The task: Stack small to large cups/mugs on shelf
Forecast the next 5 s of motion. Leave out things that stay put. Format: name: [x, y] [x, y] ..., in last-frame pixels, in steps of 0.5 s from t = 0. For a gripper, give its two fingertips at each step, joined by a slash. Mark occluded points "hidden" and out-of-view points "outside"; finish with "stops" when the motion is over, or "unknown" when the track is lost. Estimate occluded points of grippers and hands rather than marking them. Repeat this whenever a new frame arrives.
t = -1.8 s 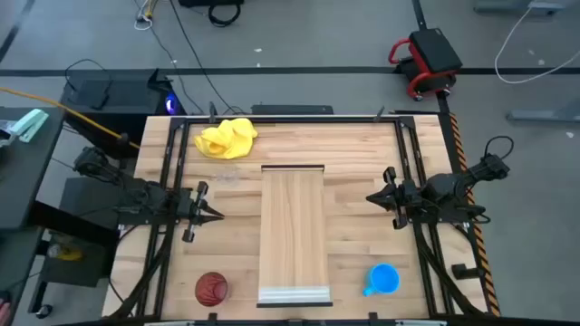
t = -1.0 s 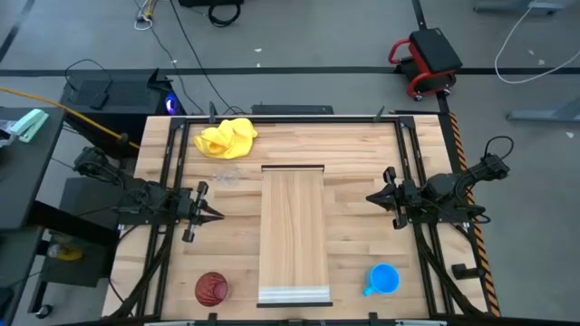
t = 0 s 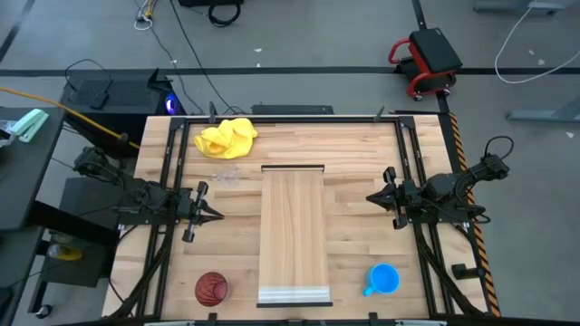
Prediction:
robot's left gripper: [224, 217]/[224, 218] [224, 216]/[223, 217] [216, 179]/[216, 180] [216, 178]/[216, 178] [216, 178]/[216, 178] [217, 179]/[217, 179] [218, 181]/[217, 181] [219, 182]/[219, 183] stops
robot's right gripper: [366, 198]/[365, 198] [366, 198]/[366, 198] [366, 198]/[366, 197] [414, 159]/[413, 158] [365, 185]/[365, 184] [337, 201]/[337, 201] [331, 204]/[332, 204] [322, 204]/[323, 205] [312, 210]/[313, 210] [311, 208]/[312, 208] [325, 200]/[326, 200]

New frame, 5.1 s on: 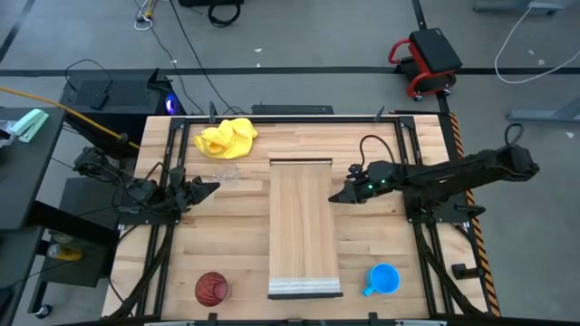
wooden shelf: [303, 226] [314, 223] [317, 221] [317, 221] [317, 221] [317, 221] [317, 221] [317, 221] [317, 221] [323, 223] [328, 225]
robot's left gripper: [220, 185]/[220, 186] [220, 185]/[220, 185] [220, 185]/[220, 186] [225, 187]/[225, 189] [258, 212]/[259, 213] [284, 221]/[284, 222] [286, 221]/[286, 222] [296, 225]/[296, 226] [270, 215]/[270, 215] [286, 224]/[286, 225] [293, 219]/[293, 220]
robot's right gripper: [330, 200]/[331, 200] [344, 197]/[345, 197] [349, 196]/[349, 196] [348, 194]/[349, 194] [350, 193]/[350, 193] [353, 189]/[354, 189] stops

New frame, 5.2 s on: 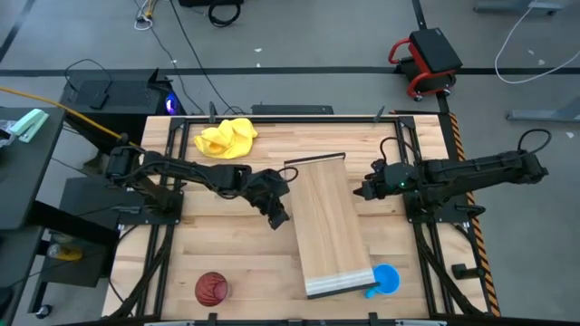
robot's left gripper: [289, 218]/[289, 218] [291, 201]/[291, 202] [293, 192]/[293, 192] [294, 187]/[294, 187] [292, 185]/[293, 186] [241, 168]/[242, 169] [228, 160]/[232, 163] [220, 164]/[225, 168] [223, 162]/[228, 165] stops
robot's right gripper: [354, 193]/[354, 193] [358, 206]/[358, 206] [359, 212]/[360, 212] [359, 215]/[359, 214] [360, 213]/[360, 213] [360, 206]/[361, 206] [360, 204]/[360, 203] [351, 202]/[353, 199] [349, 201]/[351, 198] [349, 199]/[351, 196] [365, 197]/[368, 194]

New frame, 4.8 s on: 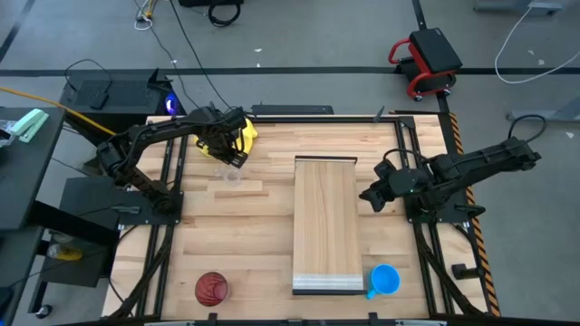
small clear plastic cup: [230, 176] [231, 176] [231, 176] [232, 176] [235, 176] [238, 177] [238, 177] [238, 177] [239, 177] [247, 175] [254, 174]
robot's left gripper: [226, 160]/[231, 163] [226, 161]/[232, 163] [226, 160]/[232, 163] [226, 160]/[232, 163] [232, 162]/[238, 165] [243, 163]/[247, 166] [217, 153]/[222, 157] [209, 172]/[214, 173] [218, 175]/[222, 176] [231, 175]/[234, 175] [243, 178]/[246, 178]
robot's right gripper: [360, 197]/[363, 194] [380, 212]/[383, 209] [403, 246]/[407, 243] [400, 262]/[404, 258] [397, 260]/[401, 256] [395, 259]/[399, 255] [391, 256]/[395, 252] [388, 254]/[391, 250] [384, 250]/[387, 247] [381, 250]/[385, 246] [376, 243]/[379, 239]

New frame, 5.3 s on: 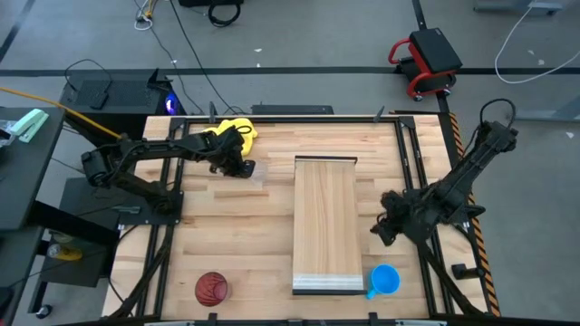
small clear plastic cup: [258, 172] [264, 170] [267, 168] [267, 168] [267, 168] [268, 167] [271, 162] [276, 155] [276, 154] [276, 154] [281, 153]
robot's left gripper: [246, 176]/[249, 177] [252, 171]/[255, 171] [261, 158]/[263, 158] [236, 154]/[239, 155] [246, 168]/[248, 169] [257, 175]/[260, 176] [268, 172]/[270, 172] [282, 158]/[284, 158] [261, 153]/[262, 154] [260, 153]/[261, 153] [267, 152]/[268, 152]
robot's right gripper: [370, 230]/[373, 227] [358, 157]/[361, 155] [345, 125]/[349, 124] [348, 125]/[352, 123] [344, 124]/[348, 122] [340, 119]/[344, 117] [343, 117]/[346, 115] stops

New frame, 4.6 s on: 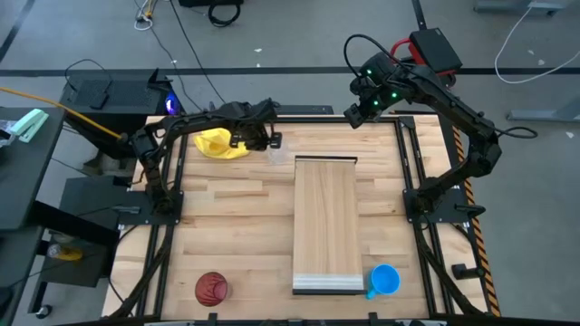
small clear plastic cup: [276, 154] [283, 153] [289, 152] stops
robot's left gripper: [263, 150]/[265, 150] [272, 152]/[273, 152] [280, 149]/[280, 149] [280, 148]/[281, 148] [277, 138]/[278, 138] [270, 139]/[271, 140] [273, 143]/[273, 144] stops
robot's right gripper: [345, 120]/[349, 117] [345, 120]/[349, 117] [345, 120]/[349, 117] [340, 122]/[344, 120] [314, 124]/[317, 122] [305, 132]/[310, 131] [308, 139]/[313, 139] [301, 147]/[306, 147] [296, 150]/[301, 149] stops

